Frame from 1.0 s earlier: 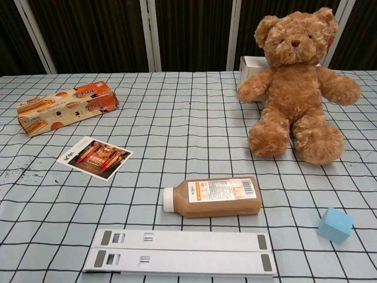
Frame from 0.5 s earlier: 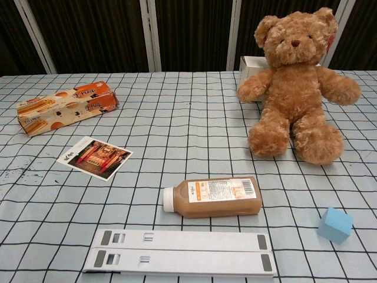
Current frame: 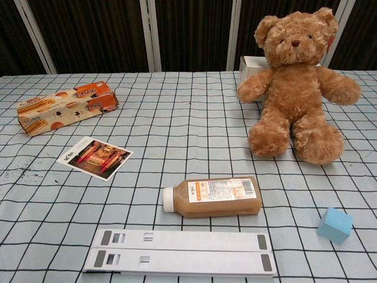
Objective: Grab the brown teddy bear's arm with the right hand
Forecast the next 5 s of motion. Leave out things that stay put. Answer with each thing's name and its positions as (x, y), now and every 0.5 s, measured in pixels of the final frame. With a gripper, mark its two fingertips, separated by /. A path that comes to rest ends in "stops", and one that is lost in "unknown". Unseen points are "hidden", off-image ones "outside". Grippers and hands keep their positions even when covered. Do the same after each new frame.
black gripper with orange fingertips: outside outside outside (348, 91)/(352, 71) (337, 92)/(340, 76) (332, 90)/(335, 76) (333, 95)/(336, 82) (335, 86)/(337, 75) (334, 90)/(336, 78) (332, 87)/(334, 76) (333, 90)/(335, 79)

